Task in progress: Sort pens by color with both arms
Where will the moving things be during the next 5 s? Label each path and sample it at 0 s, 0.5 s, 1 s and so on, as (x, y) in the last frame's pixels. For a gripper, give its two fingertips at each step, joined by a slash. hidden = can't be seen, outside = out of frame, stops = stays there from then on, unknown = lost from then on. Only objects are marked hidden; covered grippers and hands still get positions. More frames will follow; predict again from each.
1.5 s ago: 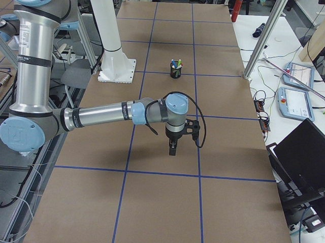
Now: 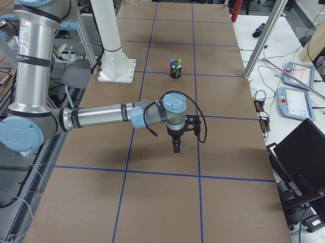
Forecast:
robot's right gripper: (176, 134)/(177, 150) (175, 129)/(177, 145) (177, 118)/(179, 133) (180, 93)/(181, 106) (177, 68)/(177, 80) (172, 53)/(171, 62) (173, 52)/(171, 60) (172, 54)/(170, 60) (173, 55)/(171, 61) (174, 57)/(171, 62) (173, 59)/(172, 62)

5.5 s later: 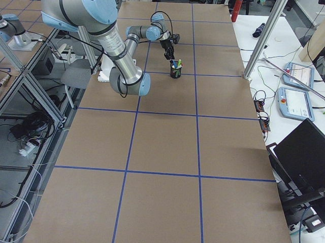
blue marker: (176, 67) (177, 63) (179, 58) (180, 54) (198, 55) (205, 64) (210, 75) (215, 86) (213, 88) (211, 90) (210, 91)
robot's left gripper: outside outside outside outside outside outside outside outside outside outside (183, 1)/(185, 5)
robot's right gripper: (173, 60)/(172, 63) (173, 61)/(173, 62) (175, 54)/(175, 56) (180, 44)/(180, 46) (197, 49)/(196, 51) (210, 70)/(210, 71) (211, 79)/(212, 80) (210, 81)/(210, 82) (208, 82)/(208, 84) (207, 78)/(208, 83) (202, 84)/(203, 91)

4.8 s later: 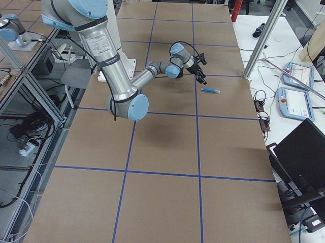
robot's left gripper: outside (183, 9)/(186, 13) (180, 27)/(186, 31) (178, 37)/(183, 41) (181, 43)/(185, 46) (186, 48)/(192, 52) (188, 54)/(192, 60) (186, 54)/(187, 62) (185, 55)/(183, 64) (184, 59)/(182, 68) (184, 60)/(182, 68)
robot's right gripper: (204, 79)/(205, 85) (201, 89)/(201, 99) (201, 106)/(202, 117) (197, 116)/(199, 130) (195, 120)/(197, 134) (193, 123)/(195, 137) (192, 125)/(194, 139) stops

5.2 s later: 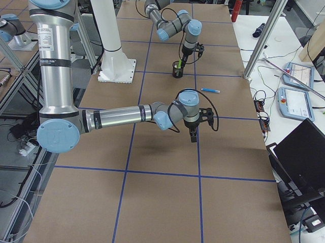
white marker with red cap: (178, 70) (178, 70) (179, 68) (180, 66) (185, 63) (198, 57) (212, 57) (216, 61) (218, 66) (218, 71) (214, 76)
robot's left gripper: (185, 59)/(182, 67) (186, 61)/(183, 68) (185, 63)/(184, 68) (184, 64)/(184, 66) (190, 55)/(190, 56) (203, 50)/(203, 51) (217, 47)/(218, 48) (220, 49)/(220, 50) (218, 59)/(218, 60) (216, 65)/(216, 67) (214, 67)/(214, 69)

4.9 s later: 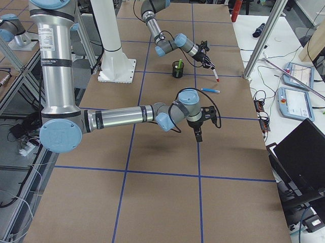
white marker with red cap: (216, 75) (206, 80) stops
robot's left gripper: (214, 67)/(214, 68) (212, 66)/(212, 71) (212, 62)/(211, 70) (213, 50)/(212, 58) (211, 32)/(209, 38) (205, 19)/(205, 23) (200, 9)/(202, 11) (198, 6)/(201, 8) stops
robot's right gripper: (198, 127)/(200, 141) (198, 127)/(201, 140) (199, 125)/(202, 139) (204, 118)/(205, 131) (201, 95)/(199, 108) (188, 73)/(184, 84) (181, 62)/(177, 73) (181, 57)/(177, 68) (183, 53)/(179, 63) (182, 53)/(179, 62) (180, 55)/(179, 61)

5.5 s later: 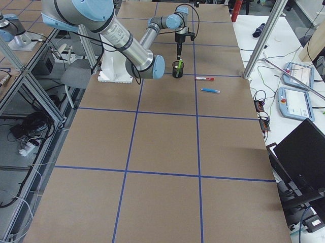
green highlighter: (179, 67) (179, 67) (179, 67) (179, 67) (179, 67) (181, 64) (184, 60) (197, 49) (208, 53) (216, 58) (216, 63)
robot's right gripper: (178, 56)/(178, 59) (179, 57)/(180, 59) (179, 59)/(180, 61) (180, 60)/(181, 61) (180, 61)/(181, 62) (180, 61)/(181, 62) (185, 52)/(186, 53) (195, 41)/(196, 42) (208, 44)/(209, 45) (213, 52)/(214, 54) (212, 57)/(213, 58)

